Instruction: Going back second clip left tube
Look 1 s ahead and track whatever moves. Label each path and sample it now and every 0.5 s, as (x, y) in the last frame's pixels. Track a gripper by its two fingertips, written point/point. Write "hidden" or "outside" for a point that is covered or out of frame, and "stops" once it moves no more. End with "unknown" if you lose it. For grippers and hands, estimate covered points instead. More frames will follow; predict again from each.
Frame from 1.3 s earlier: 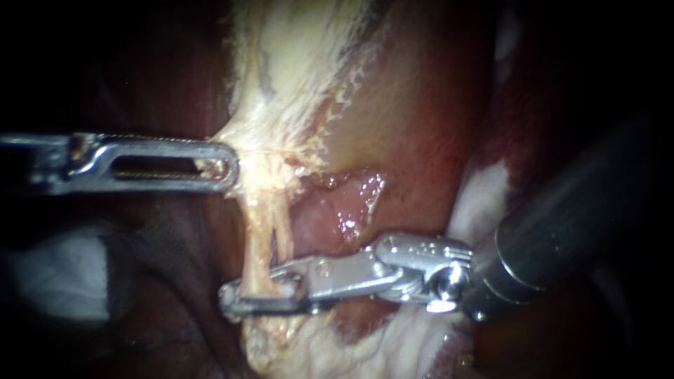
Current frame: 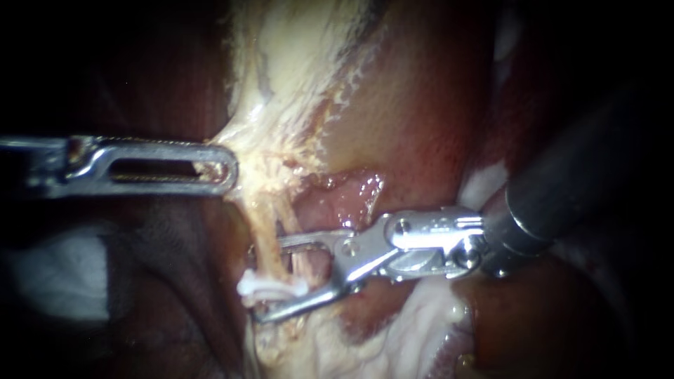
right gripper: (251, 249)/(256, 317) (341, 232)/(350, 309) (399, 203)/(410, 284)

